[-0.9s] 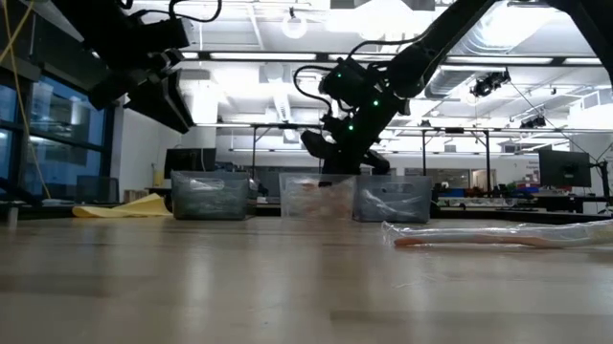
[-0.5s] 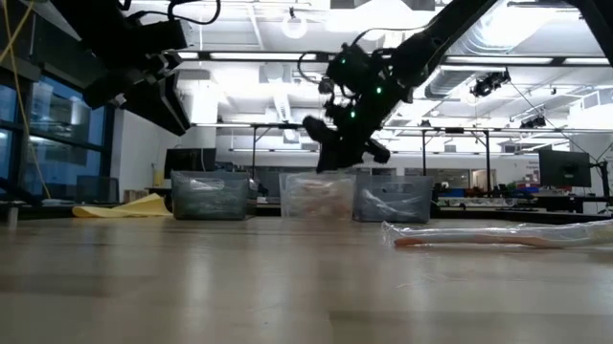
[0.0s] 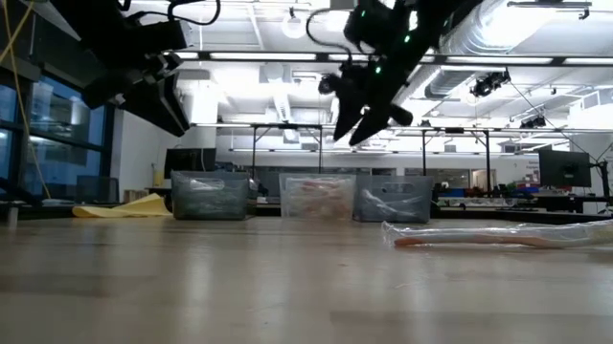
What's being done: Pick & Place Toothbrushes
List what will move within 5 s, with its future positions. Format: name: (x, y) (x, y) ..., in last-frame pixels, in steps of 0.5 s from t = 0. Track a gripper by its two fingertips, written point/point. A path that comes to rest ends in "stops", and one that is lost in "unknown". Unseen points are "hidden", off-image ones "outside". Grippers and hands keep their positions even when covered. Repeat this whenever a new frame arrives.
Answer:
orange toothbrush in clear wrapper: (508, 237) (508, 237) (508, 237) (507, 238) (465, 215) (395, 178) (326, 133) (329, 145) (316, 159) (318, 176) (320, 186)
robot's left gripper: (188, 127)/(184, 131) (179, 133)/(173, 138) (181, 132)/(176, 136) (181, 132)/(176, 136) (180, 133)/(175, 137) (203, 118)/(199, 120) (201, 119)/(197, 121) (197, 114)/(194, 116) (182, 95)/(180, 94) (170, 81)/(168, 79) (167, 72)/(165, 69)
robot's right gripper: (335, 142)/(348, 146) (399, 160)/(404, 161) (481, 181)/(474, 183) (503, 251)/(490, 241) (488, 251)/(487, 250) (397, 212)/(397, 212) (318, 135)/(319, 135) (322, 140)/(322, 141) (308, 155)/(308, 155) (315, 172)/(315, 173) (316, 190)/(320, 192)

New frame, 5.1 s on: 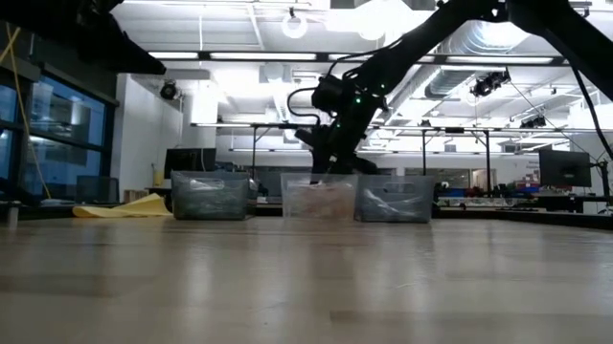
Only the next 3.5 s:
robot's left gripper: (167, 71)/(164, 68) (167, 69)/(165, 66) (154, 85)/(152, 81) (163, 99)/(161, 94) stops
robot's right gripper: (313, 187)/(321, 190) (309, 151)/(326, 159) (326, 136)/(339, 148) (388, 105)/(389, 128) (448, 99)/(440, 122) (468, 120)/(461, 137) (482, 107)/(468, 125) (482, 106)/(468, 125)

